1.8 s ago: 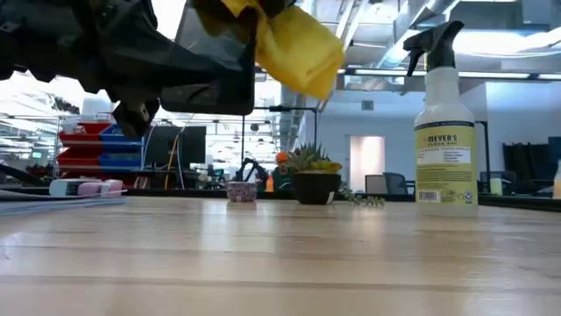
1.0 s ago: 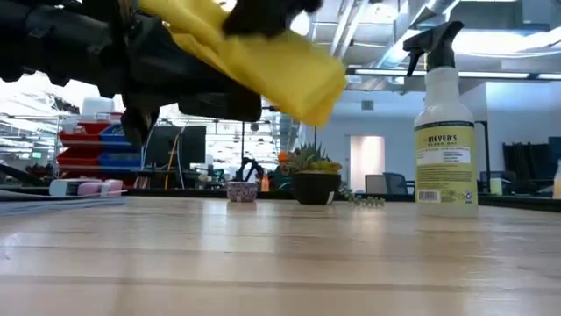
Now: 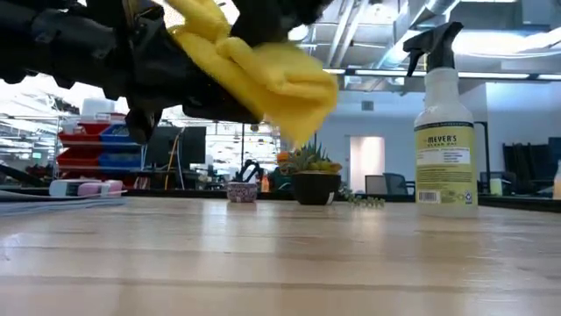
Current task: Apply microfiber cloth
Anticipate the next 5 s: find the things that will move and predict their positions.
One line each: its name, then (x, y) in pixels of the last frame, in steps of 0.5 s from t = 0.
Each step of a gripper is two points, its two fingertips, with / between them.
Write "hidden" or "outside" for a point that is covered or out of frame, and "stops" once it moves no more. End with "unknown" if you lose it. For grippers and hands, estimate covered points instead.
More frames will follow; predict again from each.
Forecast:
black smartphone: (224, 78) (222, 82) (220, 44) (226, 52) (228, 63) (226, 70) (222, 67) (223, 61) (222, 58) stops
yellow microfiber cloth: (259, 67) (274, 65) (311, 107) (329, 105) (331, 74) (287, 67) (270, 70) (284, 59) (347, 100) (319, 42) (284, 44)
left gripper: (229, 90)/(224, 94) (225, 89)/(220, 94) (222, 59)/(216, 65) (229, 67)/(223, 72) (231, 72)/(224, 78) (229, 79)/(223, 83) (225, 79)/(219, 83) (225, 75)/(219, 80) stops
right gripper: (230, 42)/(233, 38) (253, 43)/(251, 37) (274, 76)/(273, 69) (289, 76)/(288, 69) (274, 32)/(276, 27) (245, 33)/(248, 28) (232, 38)/(235, 33) (251, 25)/(251, 19) (315, 75)/(310, 67) outside (243, 14)/(246, 9)

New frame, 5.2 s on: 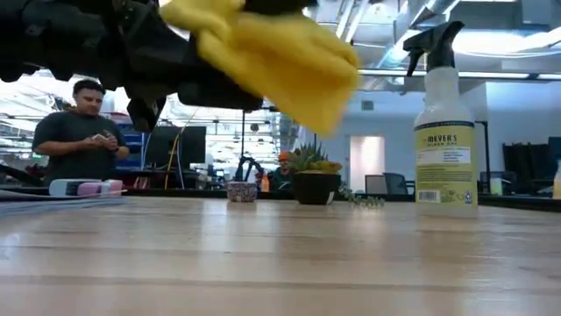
black smartphone: (224, 58) (224, 39) (221, 26) (228, 36) (235, 45) (243, 54) (243, 61) (241, 88) (230, 132) (222, 162) (220, 184)
yellow microfiber cloth: (272, 54) (291, 70) (280, 81) (283, 66) (286, 52) (289, 37) (352, 79) (414, 100) (442, 96) (426, 104) (383, 121)
left gripper: (224, 70)/(218, 75) (227, 50)/(221, 55) (226, 37)/(220, 42) (231, 47)/(225, 53) (235, 58)/(229, 63) (240, 68)/(234, 74) (242, 81)/(235, 84) (228, 114)/(219, 107) (201, 157)/(194, 145) (184, 180)/(185, 169) (176, 192)/(187, 183)
right gripper: (243, 14)/(246, 9) (237, 28)/(240, 23) (221, 41)/(226, 36) (231, 29)/(236, 24) (241, 17)/(245, 13) (252, 4)/(255, 1) (311, 57)/(309, 51) (373, 83)/(367, 77) (395, 78)/(389, 72) (380, 85)/(374, 79) (341, 99)/(335, 93)

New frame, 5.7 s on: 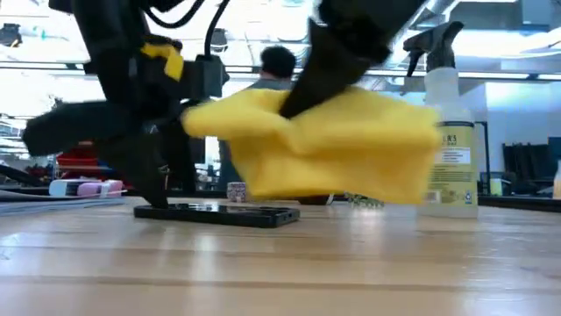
black smartphone: (216, 214) (225, 215) (234, 217) (240, 217) (246, 218) (249, 218) (257, 220) (256, 219) (253, 218) (238, 222) (206, 225)
yellow microfiber cloth: (323, 145) (300, 157) (278, 169) (273, 181) (272, 193) (268, 193) (327, 197) (318, 196) (288, 193) (292, 196) (285, 180)
left gripper: (164, 208)/(189, 201) (174, 209)/(193, 204) (184, 210)/(197, 207) (192, 211)/(201, 208) (200, 211)/(207, 209) (204, 212)/(210, 210) (210, 212)/(217, 208) (211, 212)/(218, 207) (210, 212)/(217, 207) (204, 213)/(211, 208) (205, 214)/(213, 210)
right gripper: (287, 118)/(280, 112) (263, 132)/(257, 126) (240, 146)/(234, 140) (236, 169)/(230, 162) (237, 193)/(231, 187) (231, 199)/(226, 192) (290, 202)/(284, 194) (285, 200)/(279, 192) (263, 196)/(256, 189) (267, 197)/(261, 190) (248, 172)/(240, 163)

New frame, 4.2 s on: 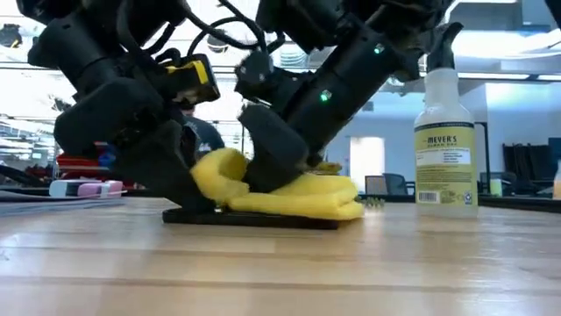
black smartphone: (252, 218) (230, 225) (190, 225) (182, 219) (182, 219) (179, 219) (171, 218) (183, 218) (209, 219) (219, 219) (219, 219)
yellow microfiber cloth: (276, 191) (302, 199) (273, 167) (309, 128) (318, 170) (314, 185) (287, 157) (275, 160) (274, 184) (281, 195) (286, 195)
left gripper: (209, 212)/(216, 207) (200, 213)/(208, 209) (209, 215)/(216, 212) (200, 163)/(209, 157) (126, 195)/(136, 189) (100, 202)/(109, 198) (144, 175)/(152, 171) (175, 179)/(183, 175) (196, 205)/(205, 200) (204, 216)/(214, 210) (204, 216)/(214, 211)
right gripper: (254, 195)/(247, 188) (276, 198)/(271, 191) (230, 154)/(220, 144) (280, 113)/(269, 104) (283, 159)/(272, 151) (275, 173)/(266, 165) (253, 138)/(246, 131) (245, 145)/(239, 138) (246, 179)/(241, 173) (257, 194)/(251, 188) (261, 195)/(256, 188)

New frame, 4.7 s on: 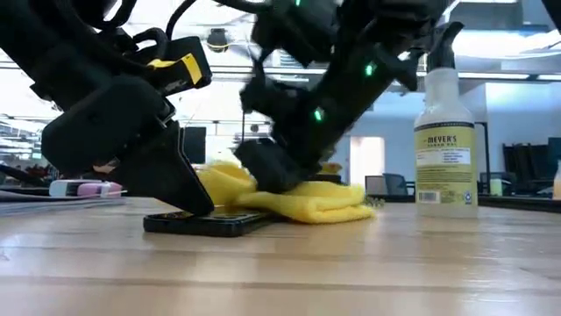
black smartphone: (219, 219) (219, 219) (214, 221) (195, 227) (195, 227) (199, 226) (207, 223) (192, 220) (174, 219) (186, 218) (202, 218)
yellow microfiber cloth: (286, 196) (286, 195) (288, 196) (296, 196) (298, 190) (320, 201) (319, 203) (329, 196) (333, 199) (298, 199) (267, 194)
left gripper: (204, 216)/(214, 211) (204, 216)/(214, 211) (202, 217)/(212, 211) (194, 219)/(204, 213) (198, 219)/(209, 213) (200, 217)/(210, 212) (210, 215)/(220, 210) (195, 209)/(204, 205) (144, 201)/(152, 197) (128, 213)/(138, 208) (143, 219)/(154, 214)
right gripper: (263, 195)/(258, 189) (260, 194)/(254, 188) (259, 195)/(252, 189) (256, 196)/(250, 189) (234, 183)/(229, 176) (276, 198)/(270, 191) (275, 202)/(269, 195) (285, 192)/(279, 185) (283, 200)/(277, 194) (255, 204)/(249, 199) (225, 192)/(219, 187)

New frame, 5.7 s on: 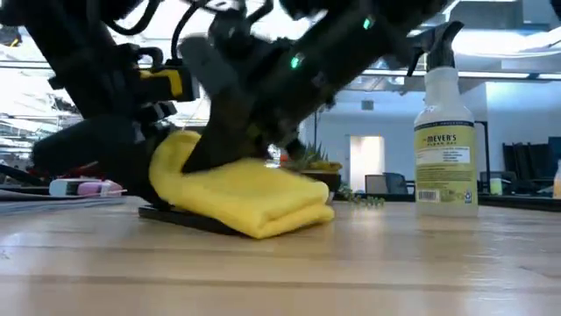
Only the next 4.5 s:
black smartphone: (215, 219) (231, 220) (240, 220) (240, 220) (235, 220) (212, 218) (202, 217) (210, 217) (201, 217) (186, 217)
yellow microfiber cloth: (241, 189) (268, 195) (317, 195) (396, 184) (463, 180) (477, 202) (482, 211) stops
left gripper: (165, 209)/(174, 205) (176, 209)/(185, 206) (183, 210)/(192, 206) (184, 210)/(193, 206) (182, 201)/(192, 197) (165, 155)/(182, 152) (145, 174)/(181, 157) (157, 207)/(202, 189) (153, 205)/(200, 197) (102, 198)/(155, 194)
right gripper: (187, 175)/(181, 169) (210, 189)/(205, 184) (260, 194)/(254, 189) (349, 186)/(342, 180) (416, 171)/(411, 164) (399, 130)/(407, 117) (352, 96)/(363, 110) (329, 79)/(339, 117) (329, 134)/(338, 134) (256, 205)/(288, 195)

